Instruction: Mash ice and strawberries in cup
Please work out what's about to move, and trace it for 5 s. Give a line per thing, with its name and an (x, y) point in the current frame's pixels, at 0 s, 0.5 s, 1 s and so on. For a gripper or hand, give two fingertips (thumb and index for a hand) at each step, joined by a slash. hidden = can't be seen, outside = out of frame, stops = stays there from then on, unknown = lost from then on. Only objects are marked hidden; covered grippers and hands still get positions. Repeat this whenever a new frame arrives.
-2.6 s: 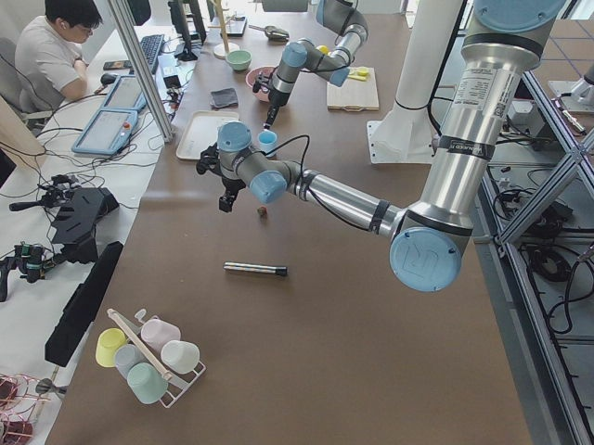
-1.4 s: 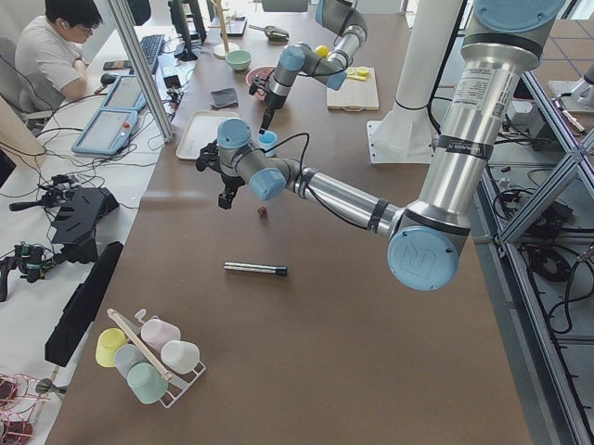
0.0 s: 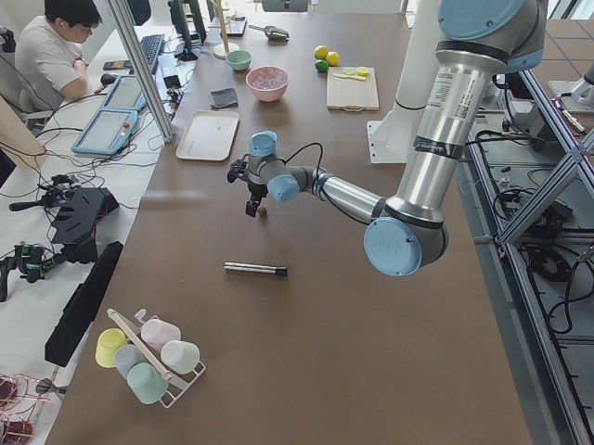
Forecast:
red strawberry: (263, 212) (263, 212) (263, 212) (263, 212) hidden hidden hidden hidden (260, 137) (264, 133) hidden
person's hand: (80, 60)/(85, 63) (80, 60)/(85, 63) (80, 60)/(85, 63) (79, 60)/(85, 62) (77, 57)/(83, 58) (76, 55)/(81, 54) (74, 53)/(80, 51) (74, 52)/(80, 51) (75, 52)/(80, 51) (80, 54)/(85, 52) (82, 54)/(87, 52)
robot's left gripper: (253, 215)/(263, 197) (252, 218)/(261, 201) (253, 218)/(263, 201) (256, 217)/(261, 206) (258, 216)/(263, 206) (259, 216)/(263, 207) (256, 206)/(260, 199) (248, 165)/(252, 158) (260, 137)/(264, 131) stops
robot's right gripper: (285, 7)/outside (291, 7)/outside (299, 7)/outside stops

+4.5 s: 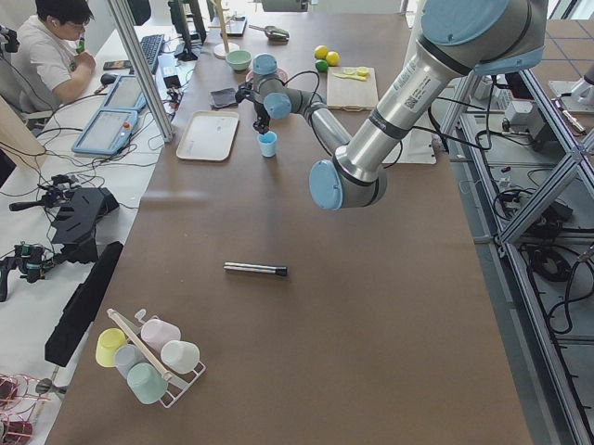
steel muddler with black tip: (255, 269) (255, 269) (255, 269) (255, 269) (255, 269) (255, 269) (255, 269) (255, 269) (246, 245) (237, 219) (234, 187)
robot's left gripper: (262, 135)/(266, 129) (262, 137)/(266, 131) (256, 141)/(264, 125) (225, 178)/(231, 158) (217, 239)/(225, 217) (220, 272)/(228, 249) (229, 275)/(237, 253) (232, 277)/(241, 256) (235, 270)/(238, 261) (226, 242)/(229, 236) (201, 177)/(205, 171)

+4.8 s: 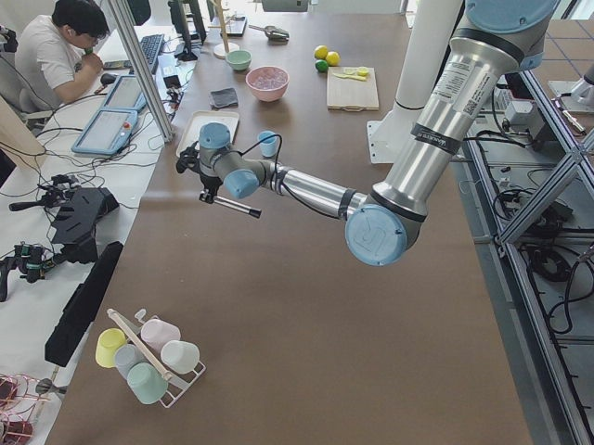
steel muddler with black tip: (231, 204) (238, 165) (244, 126) (241, 109) (244, 114) (246, 119) (247, 124) (244, 122) (236, 113) (240, 116) (246, 122)
robot's left gripper: (212, 207)/(215, 201) (201, 145)/(204, 139) (227, 113)/(229, 108) (225, 103)/(227, 97) (226, 111)/(229, 105) (231, 114)/(234, 109) (230, 118)/(232, 113) (230, 118)/(232, 113) (219, 106)/(222, 100) (221, 110)/(223, 105) (231, 120)/(233, 114)

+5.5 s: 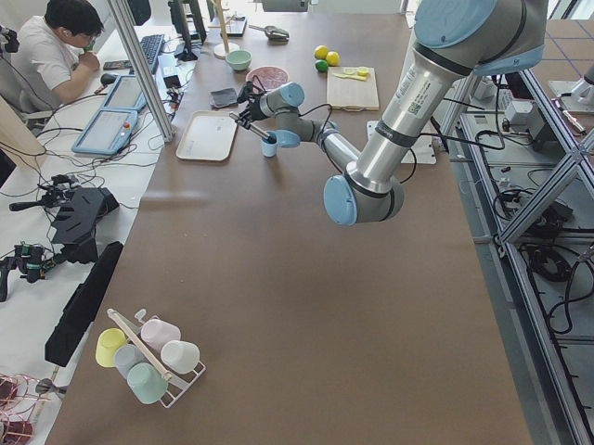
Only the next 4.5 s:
steel muddler with black tip: (252, 128) (237, 122) (224, 132) (222, 171) (240, 214) (256, 254) (258, 258) hidden hidden hidden
robot's left gripper: (236, 123)/(239, 117) (226, 112)/(228, 107) (205, 125)/(208, 119) (196, 183)/(198, 177) (219, 240)/(222, 234) (237, 254)/(240, 248) (222, 255)/(229, 238) (195, 255)/(201, 227) (204, 274)/(210, 242) (230, 294)/(235, 260)

